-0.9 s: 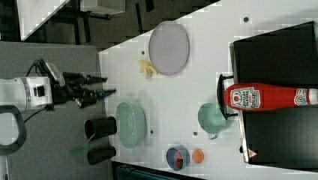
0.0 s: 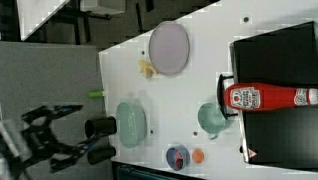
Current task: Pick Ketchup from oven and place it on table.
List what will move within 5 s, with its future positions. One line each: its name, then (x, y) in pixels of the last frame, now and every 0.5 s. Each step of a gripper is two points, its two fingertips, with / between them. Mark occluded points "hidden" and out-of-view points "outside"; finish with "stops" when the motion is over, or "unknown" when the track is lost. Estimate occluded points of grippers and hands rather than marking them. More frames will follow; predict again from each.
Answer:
red ketchup bottle: (268, 97) (268, 97) (268, 97) (268, 96) (263, 95) (232, 85) (201, 76) (153, 81) (134, 89) (175, 98) (199, 101)
black robot gripper: (82, 107)/(103, 135) (157, 98)/(171, 129) (232, 89)/(240, 123) (249, 87)/(253, 117) (243, 85)/(245, 111) (211, 78)/(215, 105) (178, 70)/(185, 98) (137, 80)/(146, 99) (124, 91)/(134, 103) (166, 99)/(174, 111) (188, 100)/(195, 114)

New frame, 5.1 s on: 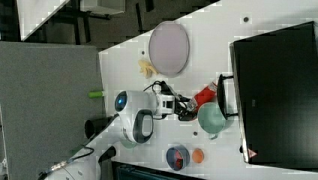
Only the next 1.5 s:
black robot gripper: (191, 100)/(197, 115) (160, 92)/(169, 108) (128, 85)/(141, 102) (85, 84)/(101, 103)

